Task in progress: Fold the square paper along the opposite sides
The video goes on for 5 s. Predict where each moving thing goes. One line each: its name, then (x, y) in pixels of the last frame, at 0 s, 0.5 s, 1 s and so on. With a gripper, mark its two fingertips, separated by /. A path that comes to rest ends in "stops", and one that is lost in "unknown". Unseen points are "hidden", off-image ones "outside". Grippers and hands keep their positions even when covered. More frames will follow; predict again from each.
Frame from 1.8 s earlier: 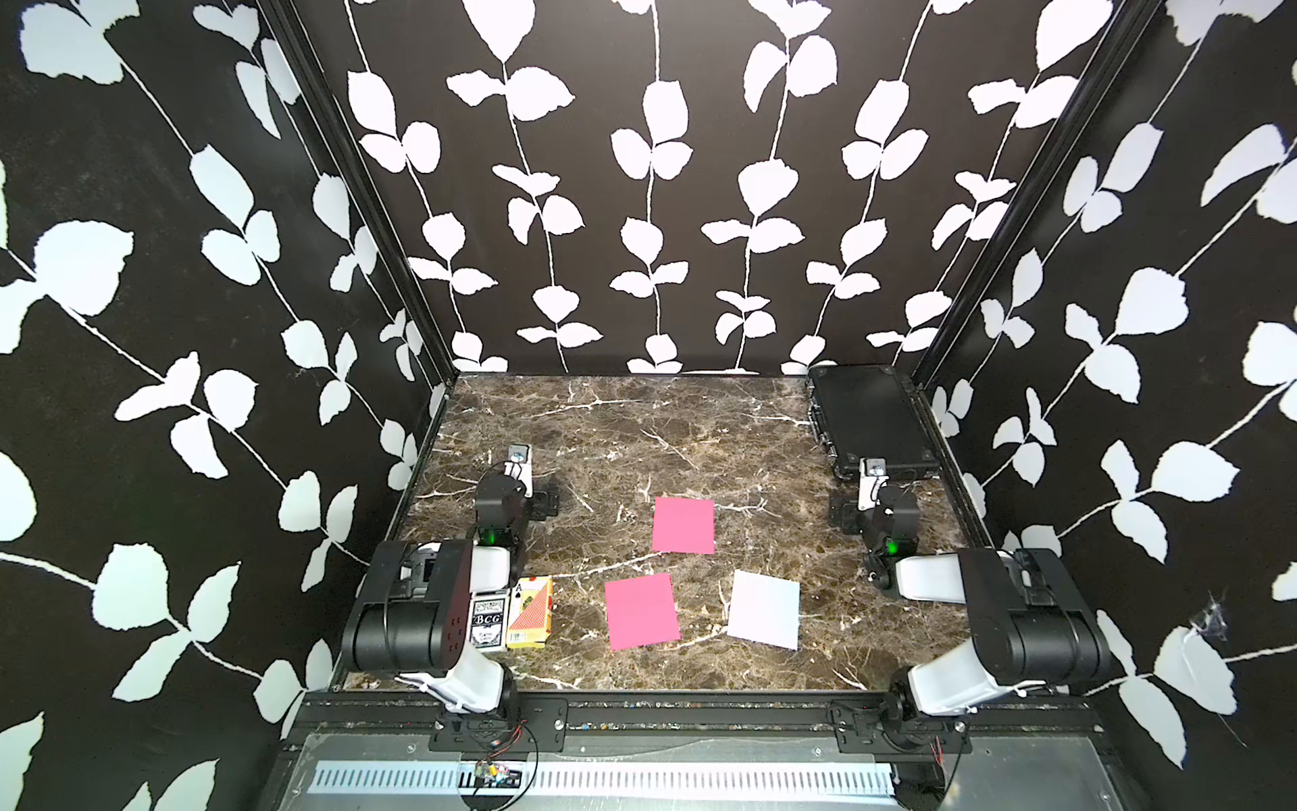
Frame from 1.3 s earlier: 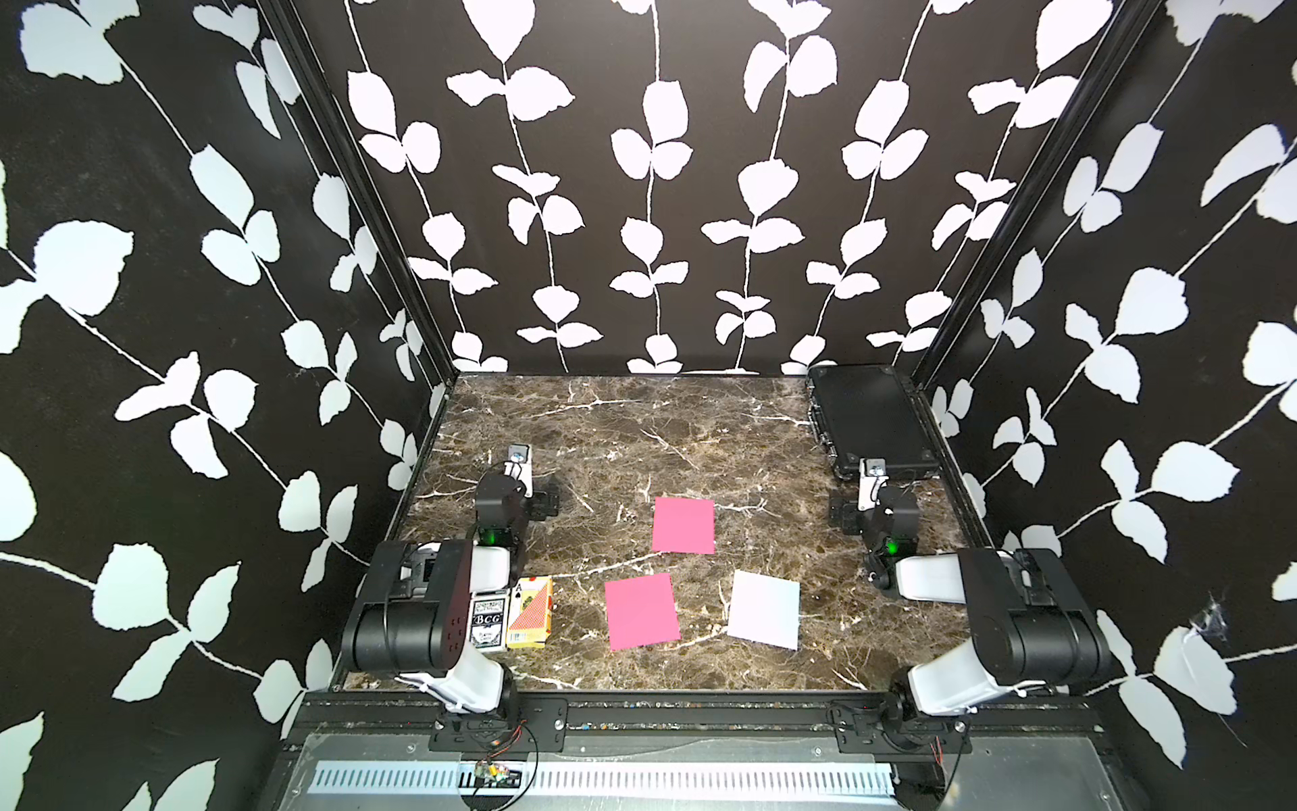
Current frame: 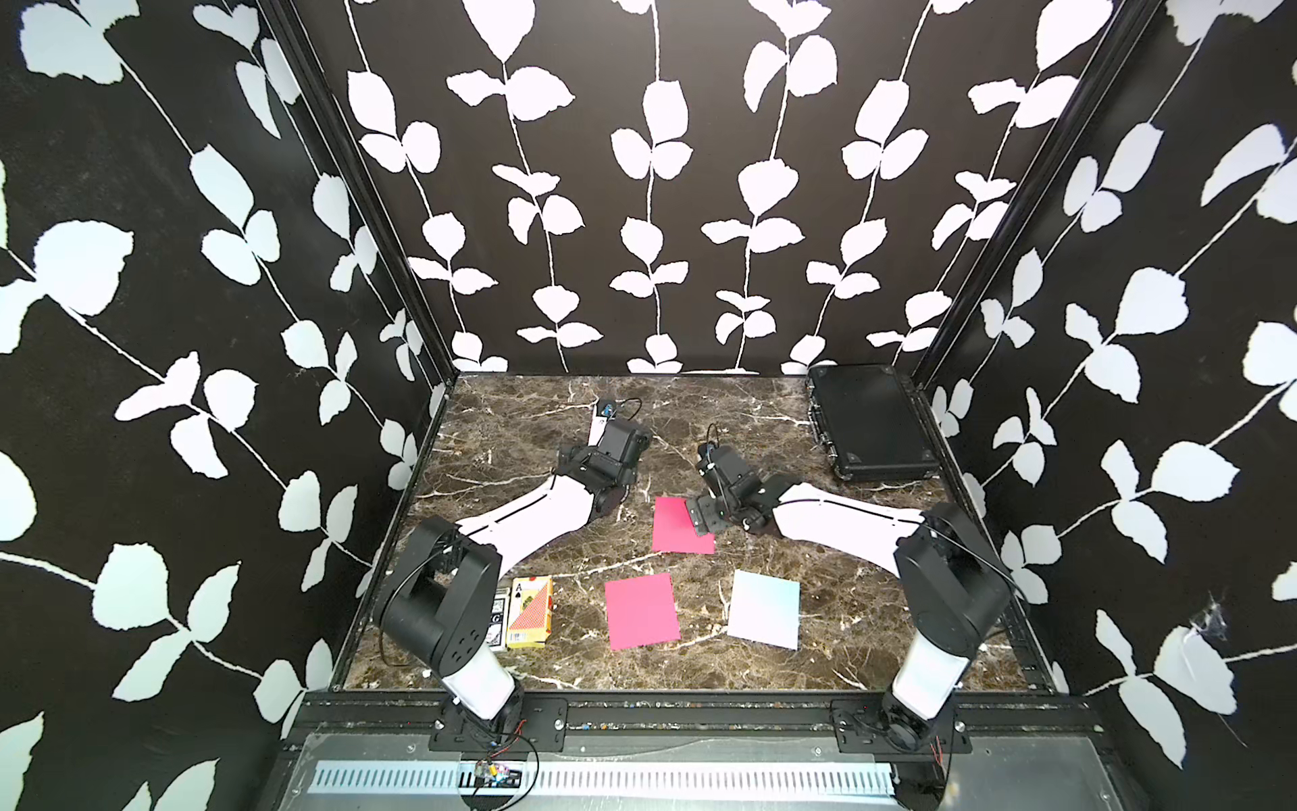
pink square paper: (683, 525) (683, 525) (675, 523) (674, 523) (674, 522) (675, 517) (673, 513) (671, 501) (681, 468) (689, 463) (683, 457)
robot's left gripper: (569, 449)/(617, 452) (593, 476)/(630, 478) (622, 493)/(654, 495) (641, 522)/(668, 520) (645, 520)/(675, 515) (646, 514)/(682, 506) (650, 514)/(662, 512) (650, 499)/(656, 498) (663, 468)/(667, 467) (657, 469)/(668, 466) (643, 455)/(665, 446)
robot's right gripper: (696, 508)/(740, 492) (700, 526)/(719, 517) (691, 528)/(708, 516) (690, 510)/(714, 500) (693, 525)/(713, 525) (676, 524)/(694, 523) (673, 524)/(691, 522) (696, 488)/(715, 491) (695, 451)/(703, 464) (692, 448)/(693, 449) (696, 431)/(696, 431)

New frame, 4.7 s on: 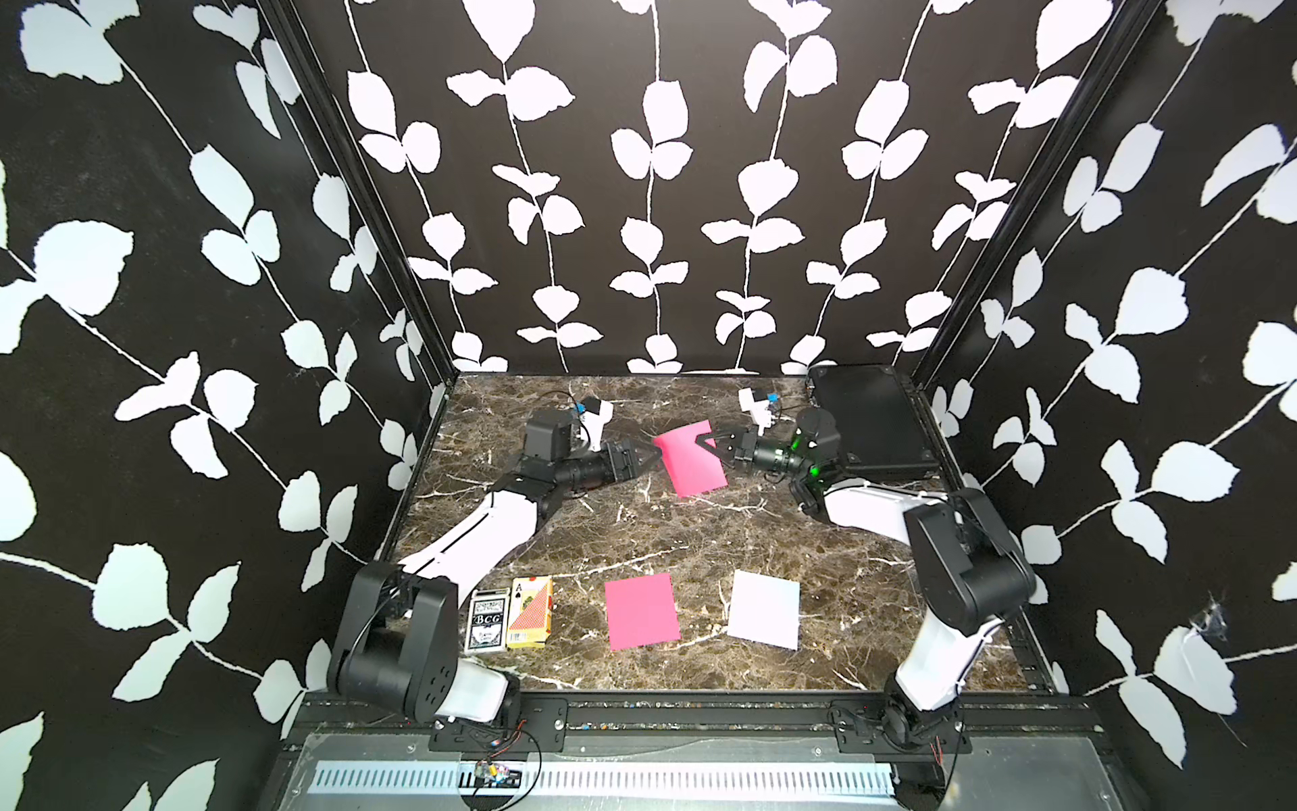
pink square paper: (691, 460) (678, 455) (676, 461) (667, 462) (673, 456) (680, 461) (668, 464) stops
robot's left gripper: (636, 462)/(661, 454) (649, 455)/(666, 445) (656, 449)/(661, 447) (656, 454)/(657, 454) (661, 438)/(661, 438) stops
robot's right gripper: (697, 440)/(697, 440) (688, 427)/(688, 427) (688, 437)/(688, 437) (692, 439)/(696, 445) (677, 455)/(685, 463) (695, 446)/(697, 452) (693, 455)/(693, 461) (670, 472)/(672, 476) (661, 461)/(662, 463) stops

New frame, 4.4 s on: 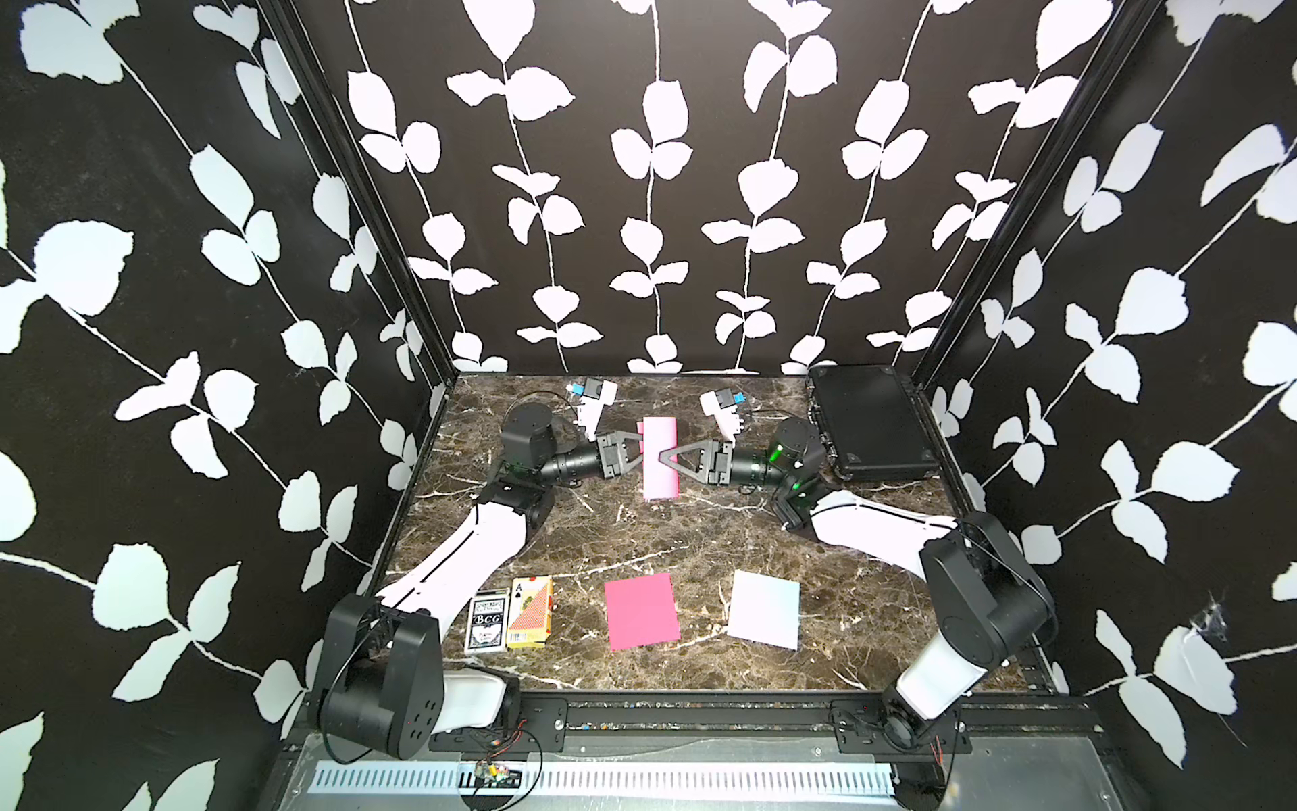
pink square paper: (659, 458) (659, 460) (660, 462) (661, 464) (659, 460) (659, 460) (660, 462) (669, 496) (669, 518) stops
robot's left gripper: (660, 443)/(661, 443) (660, 443)/(661, 443) (660, 445)/(661, 445) (658, 448)/(660, 448) (621, 432)/(646, 435) (654, 447)/(664, 447) (658, 447)/(659, 447) (676, 472)/(676, 472) (676, 505)/(677, 505) stops
robot's right gripper: (660, 456)/(659, 457) (659, 458)/(659, 459) (656, 458)/(656, 458) (655, 462)/(655, 462) (655, 457)/(655, 457) (654, 457)/(654, 457) (655, 458)/(655, 459) (703, 494)/(717, 477) (686, 531)/(692, 523) (671, 520)/(675, 514) (670, 526)/(675, 521)

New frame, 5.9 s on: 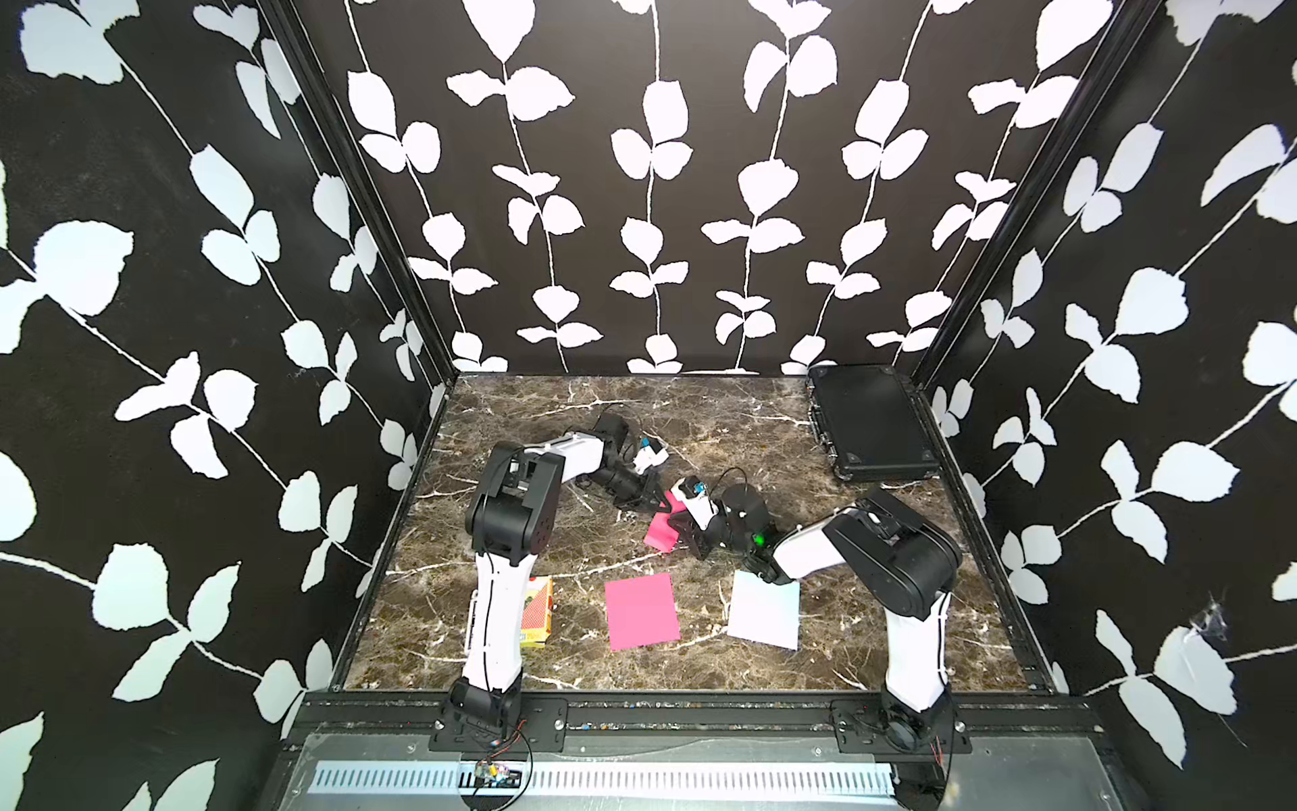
robot's right gripper: (667, 523)/(670, 519) (669, 533)/(670, 532) (670, 550)/(671, 549) (688, 535)/(689, 534) (672, 506)/(672, 506) (677, 506)/(678, 505) (691, 498)/(691, 497) (667, 503)/(668, 502) (677, 499)/(677, 498) (700, 501)/(701, 501) (665, 523)/(666, 523)

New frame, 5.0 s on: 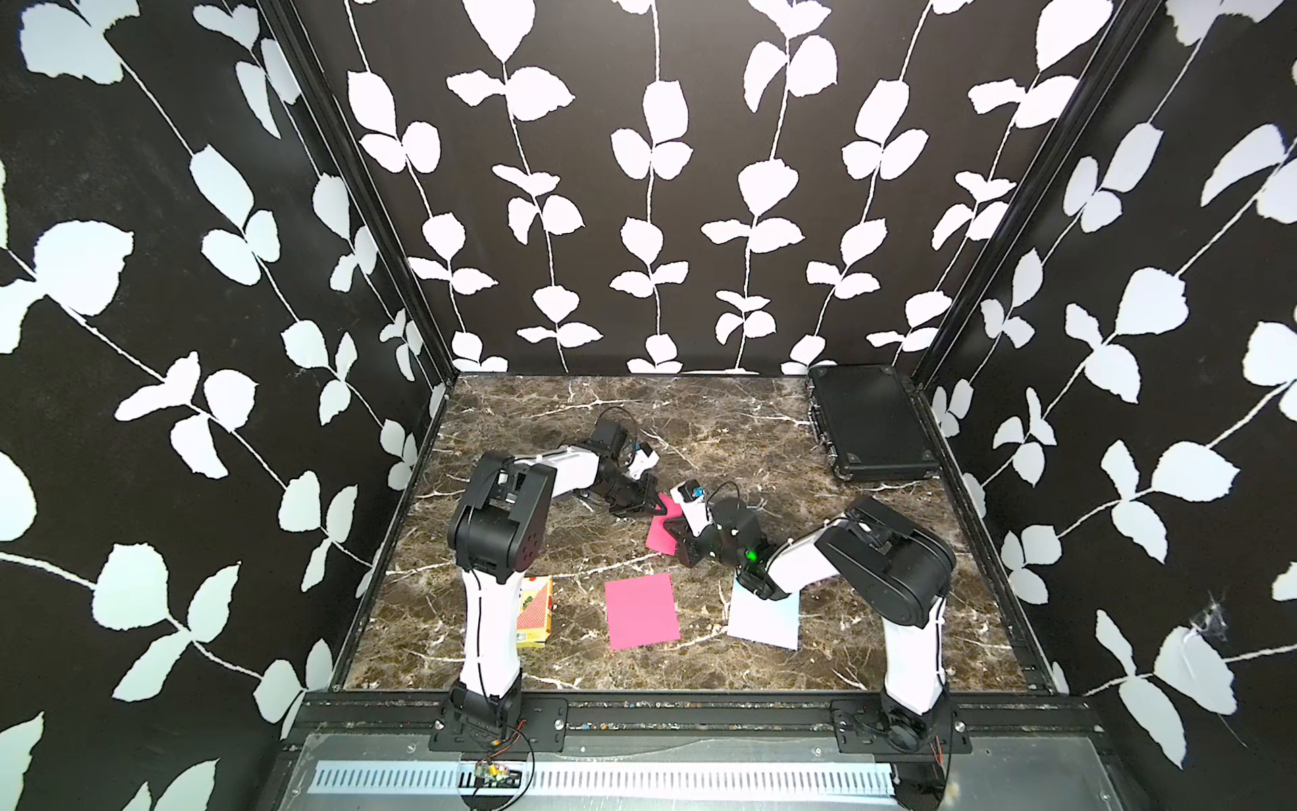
robot's right gripper: (665, 523)/(666, 523) (671, 541)/(672, 540) (672, 542)/(672, 542) (666, 540)/(667, 539) (666, 542)/(666, 542) (672, 551)/(672, 550) (686, 560)/(687, 559) (684, 496)/(684, 496) (671, 511)/(672, 511) (683, 508)/(684, 508) (663, 527)/(664, 526)

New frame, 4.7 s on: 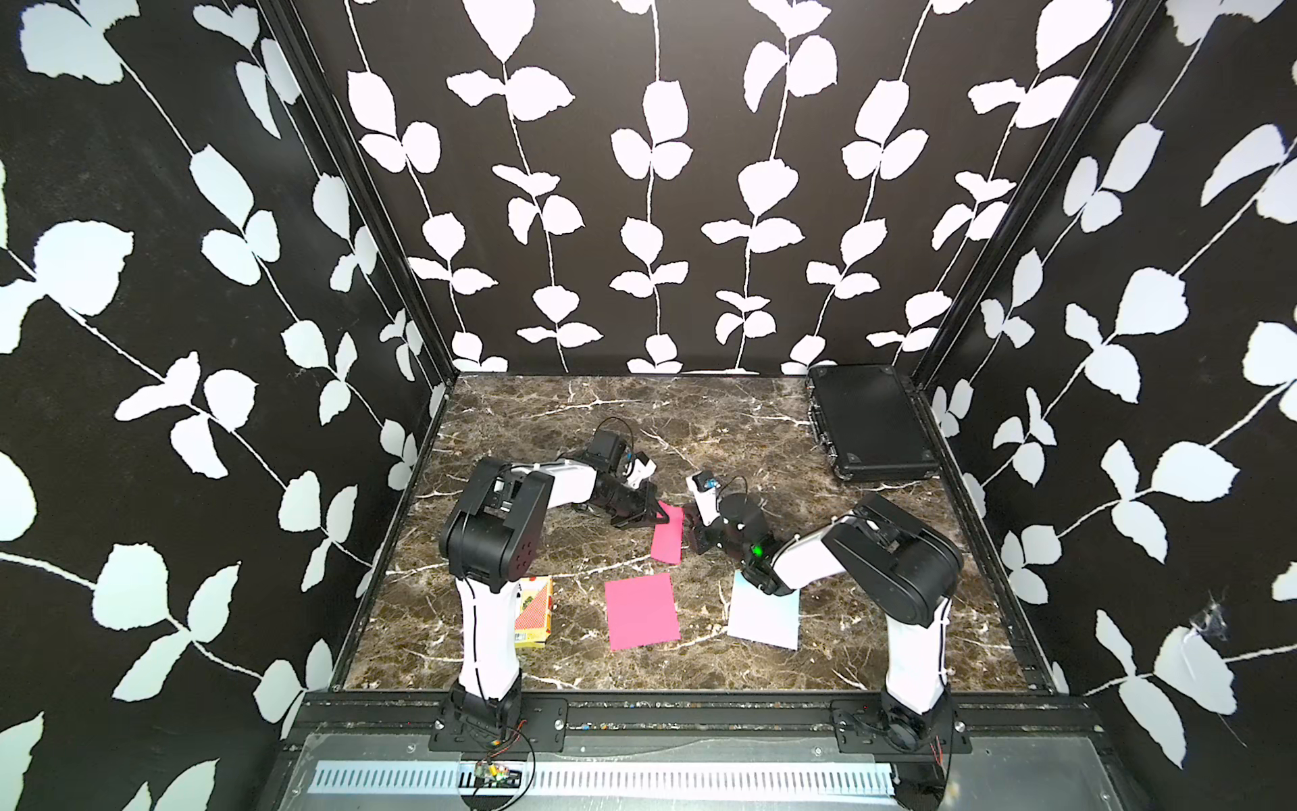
pink square paper: (667, 533) (667, 533) (667, 533) (671, 511) (679, 472) (679, 468) (691, 476) (679, 458) stops
robot's left gripper: (667, 522)/(668, 521) (667, 520)/(668, 520) (667, 520)/(668, 520) (671, 497)/(672, 497) (677, 458)/(678, 458) (678, 455)/(678, 455) (652, 457)/(671, 446) (629, 471)/(661, 457) (627, 474)/(660, 460) (619, 478)/(652, 465) (602, 508)/(638, 493)
robot's right gripper: (683, 509)/(684, 508) (669, 535)/(669, 534) (680, 542)/(680, 541) (696, 510)/(707, 506) (689, 492)/(698, 500) (690, 493)/(690, 494) (695, 489)/(696, 489) (688, 474)/(691, 475) (691, 472)/(698, 474) (694, 497)/(710, 496) (666, 591)/(692, 564)

